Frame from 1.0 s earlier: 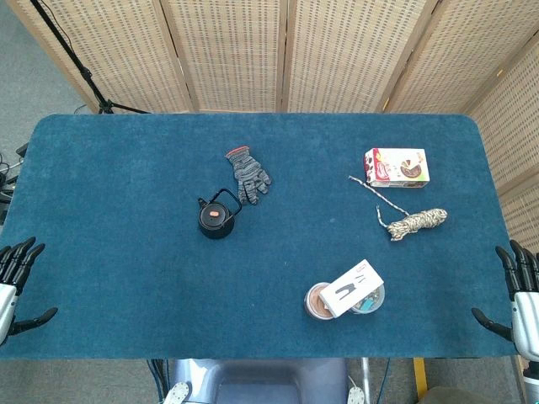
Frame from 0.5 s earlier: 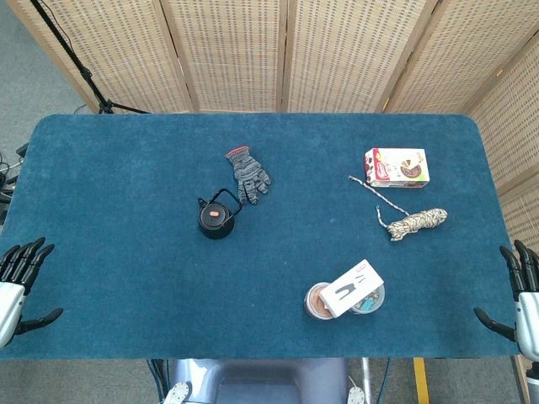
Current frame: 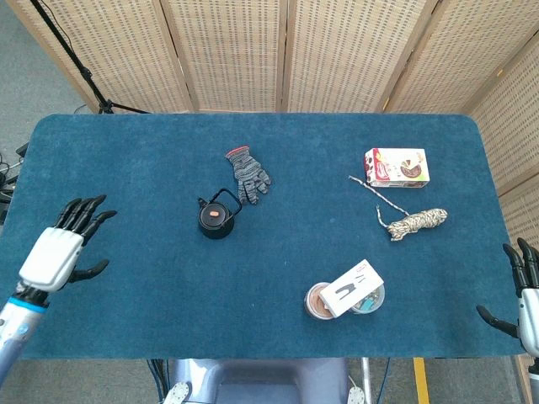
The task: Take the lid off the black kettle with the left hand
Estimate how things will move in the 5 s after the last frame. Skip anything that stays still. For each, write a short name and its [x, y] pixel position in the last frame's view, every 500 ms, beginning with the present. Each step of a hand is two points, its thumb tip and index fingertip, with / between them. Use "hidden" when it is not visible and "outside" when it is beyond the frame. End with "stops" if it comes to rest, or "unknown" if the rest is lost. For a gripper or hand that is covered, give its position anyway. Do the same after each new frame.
black kettle lid with brown knob: [215, 215] [215, 215] [215, 215] [215, 215] [215, 215] [215, 215] [214, 217] [214, 222] [212, 247] [212, 261] [213, 264]
left robot hand: [108, 262]/[115, 213] [177, 222]/[186, 202] [197, 217]/[205, 203] [205, 219]/[211, 204] [209, 219]/[215, 207] [211, 219]/[215, 209] [211, 220]/[215, 211] [211, 225]/[216, 216] [208, 250]/[214, 242] [208, 264]/[214, 256] [202, 263]/[215, 232]
right robot hand: [478, 307]/[504, 245] [481, 302]/[507, 241] [486, 300]/[515, 239] [488, 299]/[518, 240] [491, 299]/[523, 239] stops

